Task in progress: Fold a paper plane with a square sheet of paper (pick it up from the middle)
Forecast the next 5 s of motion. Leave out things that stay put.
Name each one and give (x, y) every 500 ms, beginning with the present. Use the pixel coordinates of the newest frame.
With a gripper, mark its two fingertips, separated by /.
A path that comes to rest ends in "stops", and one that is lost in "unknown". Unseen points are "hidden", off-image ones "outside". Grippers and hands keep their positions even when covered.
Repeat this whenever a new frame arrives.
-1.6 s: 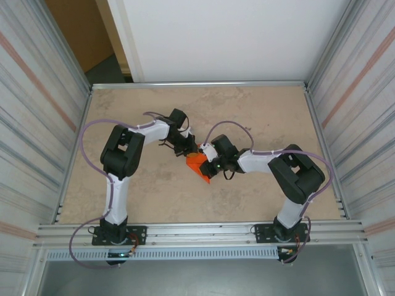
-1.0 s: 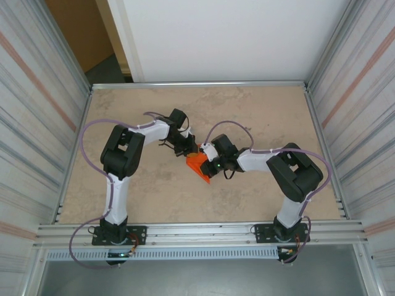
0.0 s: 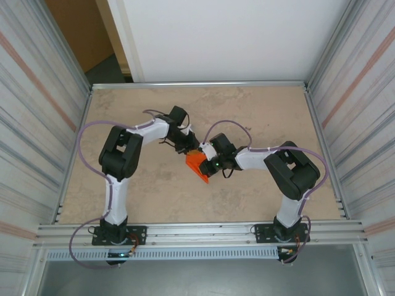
robot's left gripper: (197, 153)/(200, 152) (195, 151)/(197, 150) (194, 155)/(195, 154) (194, 155)/(195, 155) (193, 152)/(195, 150) (195, 163)/(196, 163) (195, 165)/(196, 165) (193, 167)/(193, 167) (193, 167)/(193, 167) (195, 166)/(195, 166) (196, 164)/(196, 164)
robot's right gripper: (200, 169)/(200, 169) (199, 169)/(199, 169) (199, 169)/(199, 169) (199, 169)/(199, 169) (198, 169)/(198, 169) (198, 169)/(198, 169) (198, 169)/(198, 169) (198, 169)/(198, 169) (196, 168)/(199, 167) (209, 151)/(216, 151) (205, 161)/(207, 162)

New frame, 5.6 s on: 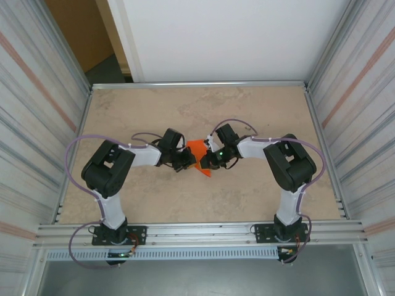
robot's left gripper: (196, 164)/(196, 164) (196, 164)/(196, 164) (196, 164)/(196, 164) (195, 164)/(196, 164) (196, 164)/(196, 164) (196, 164)/(196, 163) (200, 166)/(200, 166) (193, 160)/(193, 160) (180, 153)/(180, 153) (185, 161)/(190, 156) (188, 161)/(192, 157)
robot's right gripper: (199, 168)/(200, 168) (200, 171)/(201, 171) (200, 171)/(201, 171) (209, 181)/(210, 181) (206, 167)/(206, 167) (204, 172)/(204, 172) (204, 172)/(204, 172) (205, 171)/(205, 171) (207, 166)/(209, 166) (205, 154)/(209, 155) (207, 158)/(210, 159)

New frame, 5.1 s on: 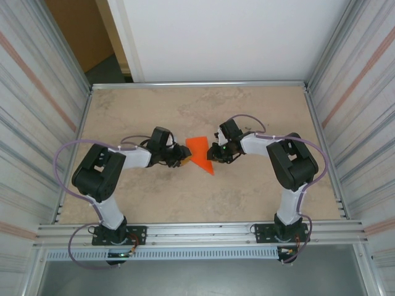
orange folded paper: (199, 153) (199, 152) (199, 152) (199, 152) (199, 152) (200, 151) (199, 149) (195, 146) stops
robot's left gripper: (189, 159)/(192, 156) (188, 161)/(191, 158) (192, 156)/(195, 153) (189, 160)/(192, 157) (192, 156)/(195, 154) (196, 157)/(199, 154) (196, 154)/(196, 154) (194, 149)/(194, 149) stops
robot's right gripper: (208, 159)/(210, 159) (207, 159)/(210, 159) (208, 158)/(210, 159) (208, 159)/(210, 159) (208, 159)/(210, 159) (209, 157)/(211, 158) (213, 153)/(219, 154) (202, 158)/(208, 154) (198, 160)/(205, 156) stops

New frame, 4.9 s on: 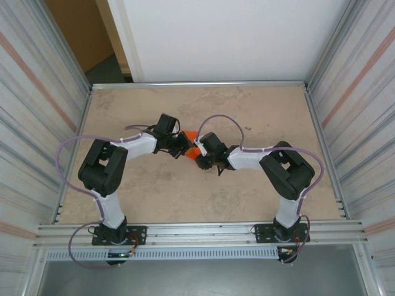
orange folded paper: (193, 146) (193, 147) (192, 149) (190, 150) (191, 151) (192, 152) stops
robot's left gripper: (193, 149)/(194, 149) (193, 150)/(194, 149) (191, 152)/(193, 149) (177, 146)/(180, 141) (182, 153)/(186, 149) (188, 154)/(195, 148) (190, 155)/(197, 150) stops

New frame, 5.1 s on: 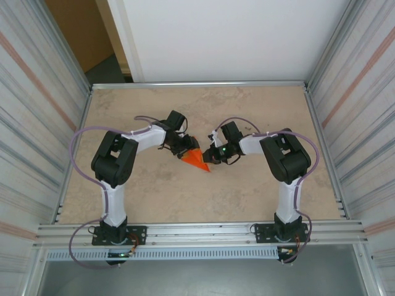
robot's left gripper: (190, 155)/(197, 151) (189, 153)/(198, 148) (192, 150)/(197, 146) (197, 150)/(199, 148) stops
robot's right gripper: (201, 161)/(202, 161) (201, 161)/(201, 161) (203, 161)/(203, 161) (203, 161)/(203, 161) (202, 159)/(204, 161) (206, 157)/(211, 159) stops

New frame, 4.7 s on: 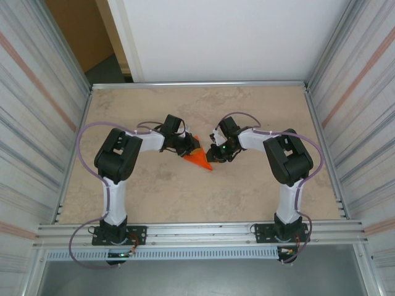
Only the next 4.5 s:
robot's right gripper: (207, 162)/(209, 162) (207, 157)/(211, 157) (202, 158)/(203, 158) (200, 160)/(201, 160) (201, 161)/(201, 161) (204, 165)/(204, 165) (211, 173)/(211, 173) (210, 163)/(216, 163) (206, 165)/(212, 164) (209, 165)/(212, 164)

